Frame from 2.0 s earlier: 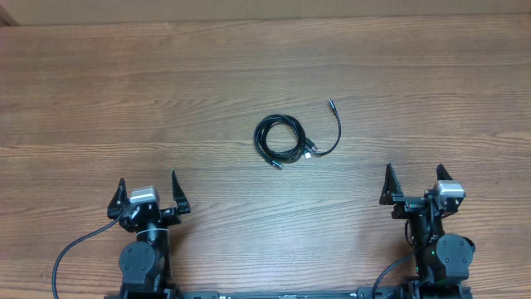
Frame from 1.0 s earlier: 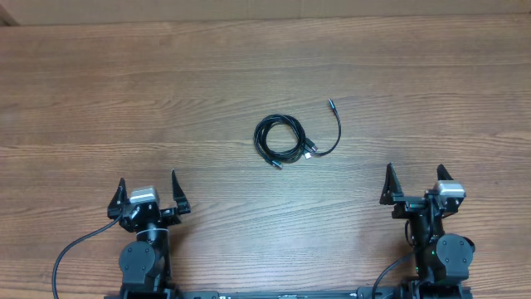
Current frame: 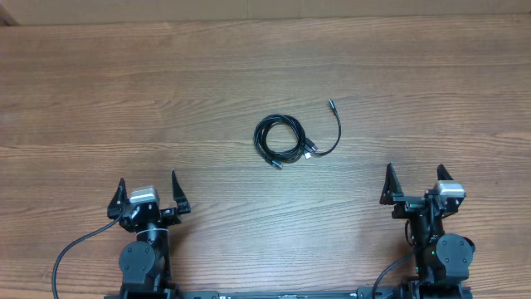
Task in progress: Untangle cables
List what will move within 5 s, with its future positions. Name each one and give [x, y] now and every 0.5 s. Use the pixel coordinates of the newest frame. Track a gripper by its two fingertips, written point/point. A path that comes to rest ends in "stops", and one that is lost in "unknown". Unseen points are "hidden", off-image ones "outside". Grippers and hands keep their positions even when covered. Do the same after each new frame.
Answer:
robot's left gripper: [126, 180]/[172, 172] [125, 180]/[171, 172] [140, 164]/[188, 167] [156, 182]/[210, 219] [182, 191]/[227, 236] [147, 183]/[198, 211] [103, 193]/[160, 186] [102, 186]/[159, 177] [108, 188]/[164, 181] [125, 192]/[180, 193] [141, 168]/[194, 178]
robot's right gripper: [391, 166]/[437, 167] [391, 166]/[437, 167] [392, 165]/[438, 166] [385, 167]/[430, 165] [350, 191]/[387, 164] [387, 188]/[442, 164] [421, 190]/[481, 184] [413, 206]/[471, 194] [411, 208]/[460, 181] [405, 184]/[452, 187] [391, 155]/[434, 163]

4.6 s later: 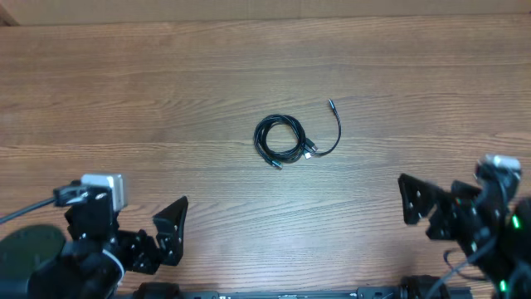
black USB cable: [280, 140] [280, 140] [280, 140] [280, 140] [280, 140] [280, 140] [280, 140] [283, 136] [280, 125] [275, 129] [278, 142]
black USB cable: [292, 137] [292, 137] [292, 137] [292, 137] [292, 137] [292, 137] [292, 137] [291, 131] [288, 120] [284, 126] [285, 142]
robot's left gripper: [129, 194]/[184, 198] [146, 161]/[197, 171] [194, 124]/[231, 133] [248, 130]/[283, 146] [269, 127]/[295, 148] [276, 136]/[301, 156] [285, 146]/[306, 162] [289, 157]/[289, 157] [283, 120]/[283, 120] [275, 136]/[275, 136] [289, 162]/[290, 163]
robot's right gripper: [402, 179]/[450, 184] [387, 156]/[430, 161] [382, 159]/[425, 156] [381, 158]/[425, 153] [380, 160]/[423, 154] [377, 159]/[420, 152] [377, 159]/[419, 152] [378, 158]/[420, 150] [383, 152]/[428, 147] [355, 141]/[388, 131] [319, 152]/[336, 130]

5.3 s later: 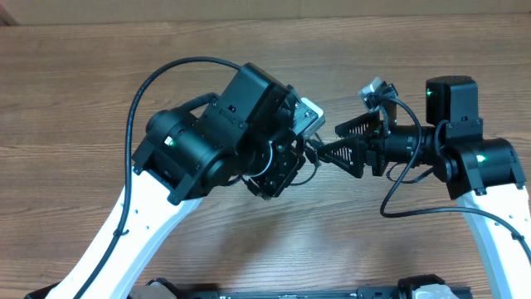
black USB cable: [282, 154] [284, 156] [305, 123] [304, 111] [309, 106] [297, 114] [278, 117] [169, 125] [236, 168] [246, 123] [265, 113]
black USB cable: [287, 154] [289, 158] [310, 121] [307, 115] [312, 110] [302, 115] [285, 117] [163, 120] [241, 176] [244, 130] [269, 121]
robot's left gripper: [297, 166]/[297, 167] [302, 169]/[303, 170] [305, 150]/[305, 150] [303, 133]/[304, 133] [312, 125]/[312, 125] [291, 125]/[291, 125] [240, 136]/[240, 136] [206, 150]/[206, 150] [230, 142]/[230, 142] [258, 79]/[259, 79] [263, 50]/[264, 51]
robot's right gripper: [320, 151]/[335, 131] [321, 150]/[335, 130] [321, 147]/[336, 127] [317, 144]/[326, 123] [317, 134]/[321, 123] [326, 120]/[326, 119] [355, 105]/[355, 105] [369, 104]/[390, 91] [332, 126]/[347, 106] [308, 143]/[319, 121] [290, 149]/[299, 127]

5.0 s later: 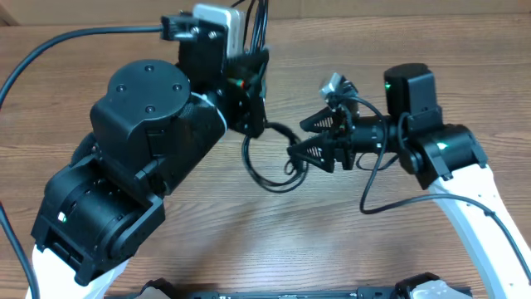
black USB cable: [265, 113] [260, 116] [277, 123] [273, 146] [285, 136] [304, 118] [317, 101] [316, 99] [324, 96] [352, 86] [373, 81]
black USB cable: [269, 121] [263, 121] [271, 125] [262, 153] [272, 151] [287, 141] [297, 133] [293, 133] [292, 134] [313, 129] [335, 128]
robot's left gripper: [263, 50]/[264, 51] [240, 47]/[240, 47] [196, 77]/[246, 78] [209, 84]/[249, 90] [233, 93]/[264, 103] [246, 113]/[275, 123] [267, 129]/[293, 139] [281, 128]/[294, 134] [285, 135]/[288, 136] [275, 149]/[278, 150] [270, 145]/[286, 152]
robot's right gripper: [290, 149]/[299, 127] [285, 136]/[285, 136] [302, 119]/[302, 119] [300, 125]/[300, 125] [307, 101]/[307, 101] [328, 54]/[328, 54] [344, 19]/[344, 19] [335, 20]/[335, 20] [336, 12]/[336, 12] outside outside

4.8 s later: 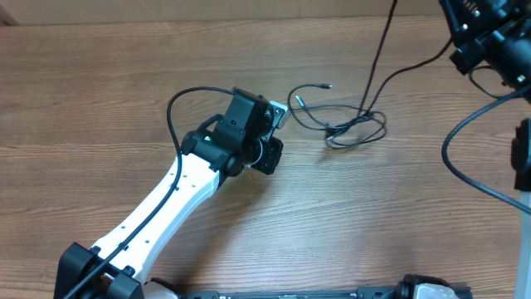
black USB cable: [375, 76] [371, 88] [366, 99] [369, 100] [393, 97] [444, 110] [399, 89] [356, 75] [342, 88] [339, 108] [329, 114]
black USB cable: [340, 120] [327, 140] [315, 159] [314, 163] [319, 162] [345, 154] [353, 155] stops
robot's left gripper: [271, 148]/[280, 151] [285, 137]/[300, 147] [308, 150]/[321, 163] [317, 165]/[330, 179] [315, 174]/[327, 188] [315, 174]/[327, 188] [316, 172]/[328, 186] [317, 170]/[329, 184] [308, 161]/[321, 171] [306, 100]/[331, 105] [321, 102]/[334, 107]
robot's right gripper: outside outside outside outside outside outside outside outside outside [320, 22]/[320, 22] [287, 35]/[287, 35]

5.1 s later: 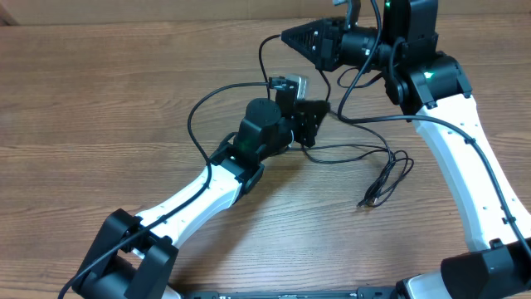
black USB cable: [327, 115] [325, 118] [324, 121] [322, 125] [312, 124] [282, 106] [260, 94] [231, 87] [219, 90] [221, 94] [229, 95]
black USB cable: [353, 156] [352, 157] [351, 157] [350, 158] [343, 158] [320, 154] [307, 152] [309, 155] stops
robot's left gripper: [327, 104]/[328, 104] [316, 98]/[324, 101] [338, 108]/[350, 118] [344, 116]/[345, 116] [329, 109]/[329, 109] [270, 46]/[270, 46] [258, 49]/[258, 49] [201, 25]/[201, 25] [201, 32]/[201, 32] [212, 37]/[213, 37] [238, 40]/[238, 40]
robot's right gripper: [286, 37]/[286, 37] [315, 26]/[315, 26] [284, 30]/[284, 30] [279, 33]/[279, 33] [344, 22]/[372, 27] [341, 58]/[374, 48] [289, 85]/[310, 64] [284, 87]/[305, 63] [279, 91]/[295, 62] [245, 104]/[248, 93] [245, 98]/[245, 98]

